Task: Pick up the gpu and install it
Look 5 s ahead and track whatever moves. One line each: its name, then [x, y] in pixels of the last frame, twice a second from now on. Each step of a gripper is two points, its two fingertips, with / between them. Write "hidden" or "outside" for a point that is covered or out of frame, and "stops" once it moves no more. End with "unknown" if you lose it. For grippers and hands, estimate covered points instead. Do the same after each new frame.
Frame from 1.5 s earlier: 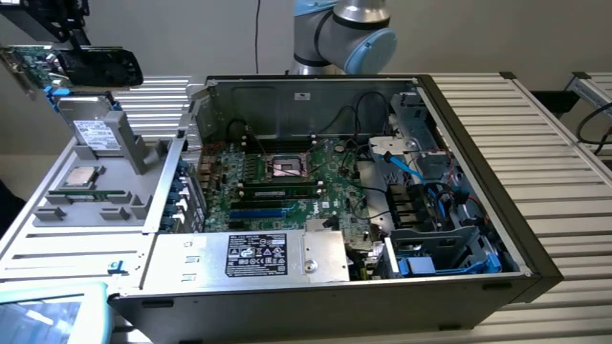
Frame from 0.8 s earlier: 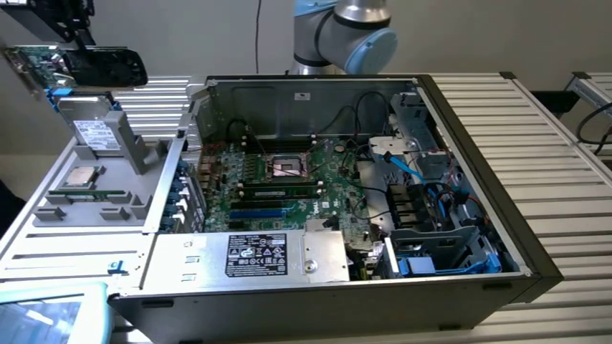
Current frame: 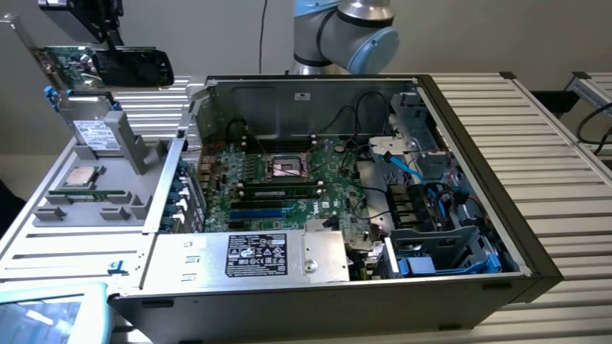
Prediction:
graphics card with black cooler: [104, 67] [120, 67] [135, 67] [150, 67] [165, 67] [178, 66] [190, 66] [201, 66] [212, 65] [225, 65] [237, 65]
gripper: [119, 59]/[114, 66] [136, 59]/[132, 66] [152, 59]/[148, 66] [167, 58]/[163, 66] [180, 58]/[178, 65] [192, 57]/[190, 65] [204, 57]/[202, 64] [214, 56]/[212, 63] [225, 56]/[223, 63] [237, 56]/[237, 63] [249, 56]/[248, 63]

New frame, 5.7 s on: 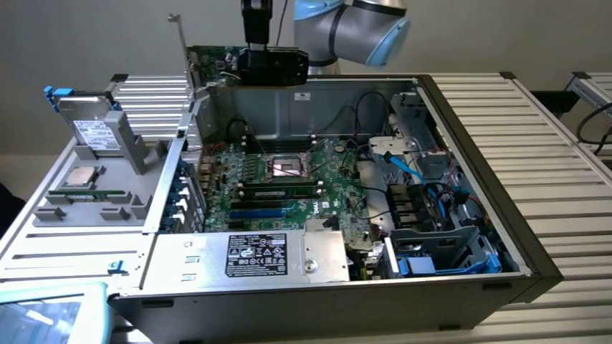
graphics card with black cooler: [247, 66] [251, 67] [254, 68] [255, 69] [255, 69] [255, 70] [255, 76] [255, 82] [255, 87] [255, 94] [254, 103]
gripper: [258, 57]/[258, 64] [262, 58]/[262, 65] [265, 59]/[265, 67] [265, 60]/[266, 67] [265, 60]/[266, 67] [265, 60]/[265, 68] [265, 66]/[265, 73] [265, 73]/[265, 80] [265, 78]/[265, 86] [265, 85]/[266, 92] [264, 93]/[265, 101]

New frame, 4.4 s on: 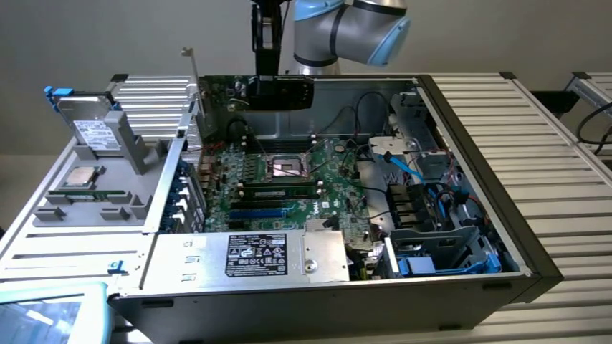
graphics card with black cooler: [255, 93] [254, 101] [252, 109] [252, 121] [252, 129] [252, 137] [253, 142] [254, 147] [254, 151] [254, 154] [253, 157]
gripper: [265, 83]/[266, 91] [265, 91]/[265, 99] [262, 100]/[263, 108] [261, 111]/[262, 120] [262, 122]/[262, 131] [262, 128]/[262, 137] [263, 133]/[263, 143] [263, 138]/[263, 148] [264, 143]/[264, 152] [263, 144]/[263, 154] [263, 149]/[263, 158]

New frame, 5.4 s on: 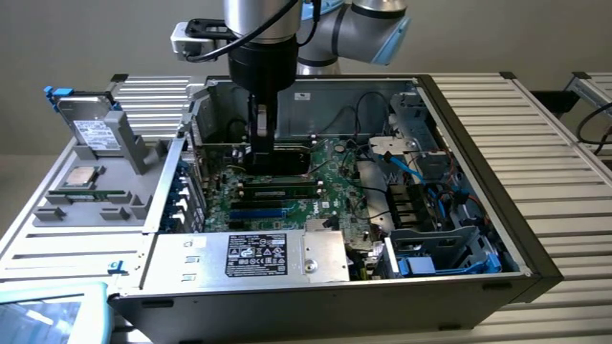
graphics card with black cooler: [253, 160] [253, 161] [254, 163] [254, 165] [254, 169] [253, 173] [253, 176] [253, 180] [252, 183] stops
gripper: [263, 152]/[263, 161] [263, 153]/[263, 162] [263, 157]/[263, 166] [263, 158]/[263, 167] [263, 163]/[263, 172] [263, 168]/[263, 177] [262, 171]/[262, 180] [262, 173]/[262, 182] [262, 175]/[262, 184] stops

